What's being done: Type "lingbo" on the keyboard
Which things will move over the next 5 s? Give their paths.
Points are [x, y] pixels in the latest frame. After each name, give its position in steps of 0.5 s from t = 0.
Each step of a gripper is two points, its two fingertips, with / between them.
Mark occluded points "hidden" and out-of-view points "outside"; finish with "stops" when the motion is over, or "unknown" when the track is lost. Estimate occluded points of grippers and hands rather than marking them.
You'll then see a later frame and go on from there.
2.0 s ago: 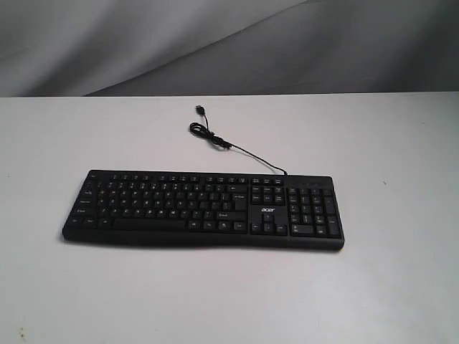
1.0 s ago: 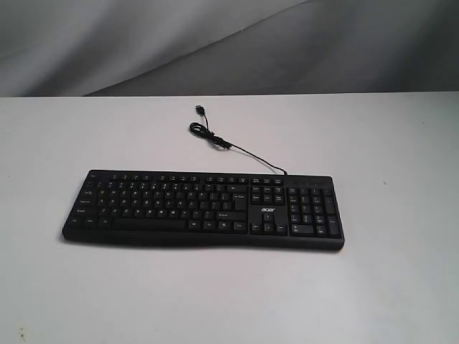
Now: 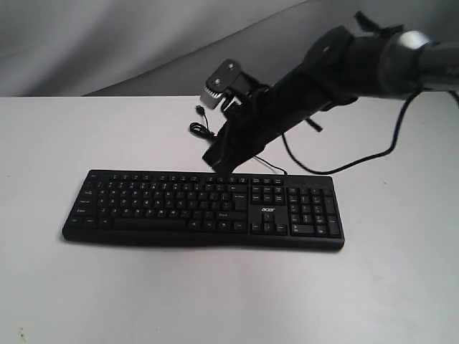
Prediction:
robot's right gripper: [208, 156]/[208, 156] [178, 196]/[178, 196] [187, 198]/[187, 198] [188, 200]/[188, 200] [168, 183]/[168, 183] [174, 188]/[174, 188] [175, 190]/[175, 190] [164, 187]/[164, 187] [158, 206]/[158, 206] [154, 205]/[154, 205] [155, 208]/[155, 208]

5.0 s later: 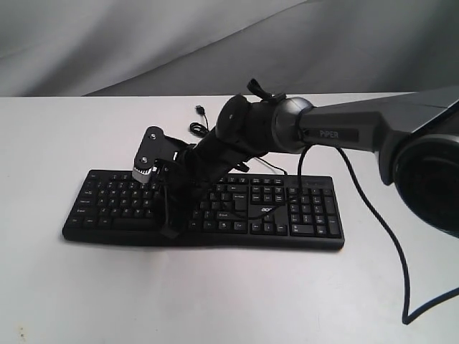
robot's right gripper: [155, 208]/[155, 208] [134, 191]/[134, 191] [138, 196]/[138, 196] [140, 197]/[140, 197] [139, 199]/[139, 199] [142, 204]/[142, 204] [144, 209]/[144, 209] [169, 179]/[169, 179] [182, 181]/[182, 181] [184, 189]/[184, 189] [185, 188]/[185, 188]

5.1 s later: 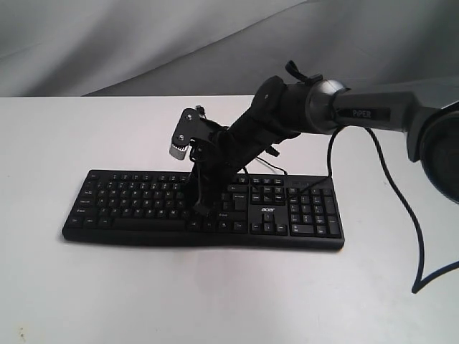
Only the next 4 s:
robot's right gripper: [185, 190]/[185, 190] [181, 169]/[181, 169] outside outside outside outside outside stops

